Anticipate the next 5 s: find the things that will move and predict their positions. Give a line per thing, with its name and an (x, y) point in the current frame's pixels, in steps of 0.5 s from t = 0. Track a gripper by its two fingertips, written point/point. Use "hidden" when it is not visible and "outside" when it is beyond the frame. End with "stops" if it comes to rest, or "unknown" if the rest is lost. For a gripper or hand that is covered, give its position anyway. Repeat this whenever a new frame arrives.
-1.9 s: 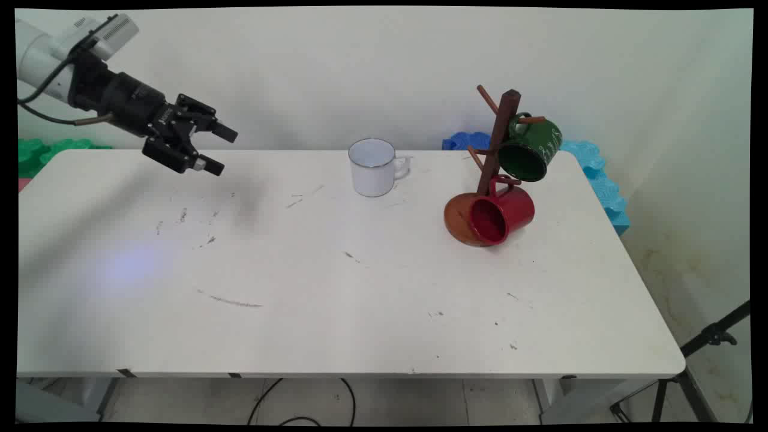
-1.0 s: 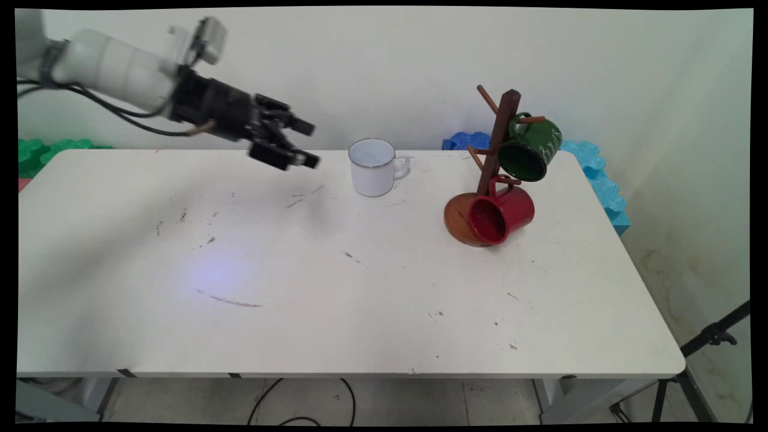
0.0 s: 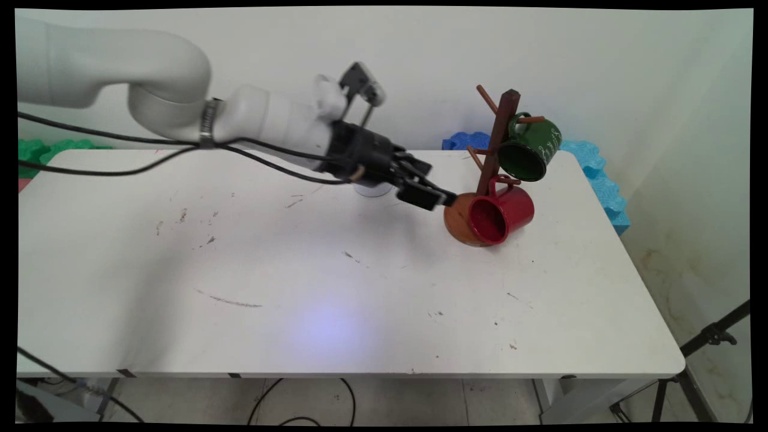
green mug with white pattern: (529, 148) (529, 148) (529, 148) (529, 148) (529, 148) (529, 147) (531, 146) (537, 142) (542, 137) (547, 132) (550, 127)
red mug: (502, 214) (502, 214) (502, 214) (502, 214) (502, 214) (502, 214) (502, 213) (504, 211) (506, 208) (510, 206) (517, 202)
black two-finger gripper: (455, 200)/(430, 170) (507, 207)/(475, 177) (540, 196)/(506, 171) (557, 193)/(524, 166) (565, 186)/(530, 161) (574, 179)/(537, 155) (580, 172)/(542, 151) (572, 164)/(545, 148) (563, 156)/(549, 146) (558, 149)/(552, 143) (561, 144)/(556, 138)

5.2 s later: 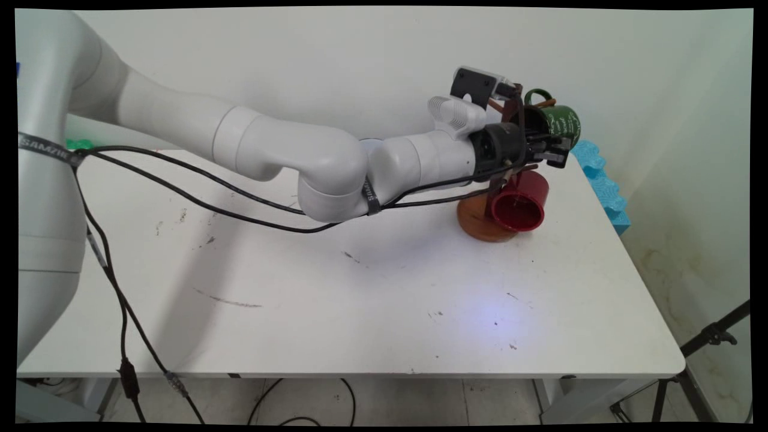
green mug with white pattern: (551, 125) (561, 120) (568, 119) (535, 119) (479, 138) (429, 148) (381, 154) (336, 160) (317, 168) (323, 179) (333, 190)
black two-finger gripper: (563, 142)/(558, 136) (573, 137)/(568, 131) (582, 138)/(576, 131) (551, 137)/(545, 130) (485, 159)/(481, 151) (430, 169)/(428, 161) (380, 174)/(380, 166) (332, 179)/(333, 171) (309, 188)/(311, 180) (314, 198)/(317, 190) (324, 207)/(327, 200)

